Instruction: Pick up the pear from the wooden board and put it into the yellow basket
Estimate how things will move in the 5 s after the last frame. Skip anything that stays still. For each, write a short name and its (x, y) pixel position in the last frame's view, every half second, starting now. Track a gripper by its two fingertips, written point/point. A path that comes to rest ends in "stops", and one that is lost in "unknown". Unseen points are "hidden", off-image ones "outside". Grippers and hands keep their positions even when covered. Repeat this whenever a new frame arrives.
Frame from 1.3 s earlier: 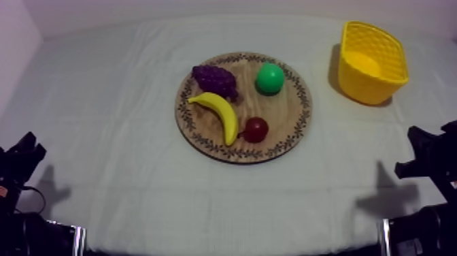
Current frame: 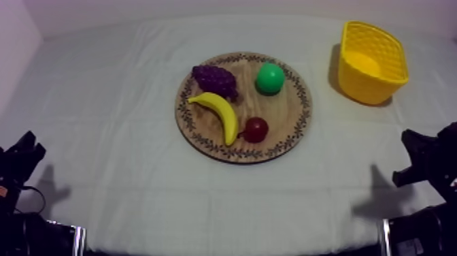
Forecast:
green pear: (270, 79) (270, 79) (270, 79) (270, 79) (270, 79) (270, 79) (270, 79) (270, 79) (294, 65) (355, 29) (382, 44)
robot's right gripper: (406, 134)/(407, 134) (419, 78)/(422, 77) outside (296, 19)/(299, 19) (287, 55)/(298, 53) (265, 76)/(304, 64) (256, 76)/(293, 65) (250, 83)/(281, 72) (259, 79)/(285, 68) (331, 28)/(359, 21) (369, 49)/(395, 46)

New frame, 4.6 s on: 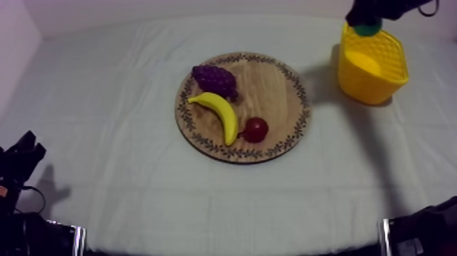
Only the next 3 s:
green pear: (367, 22) (386, 50) (369, 62) (370, 64) (371, 66) stops
robot's right gripper: (346, 25)/(374, 20) (368, 52)/(393, 49) (351, 66)/(376, 64) (366, 62)/(378, 62) (410, 52)/(412, 52) (427, 107)/(428, 107) (418, 129)/(419, 129)

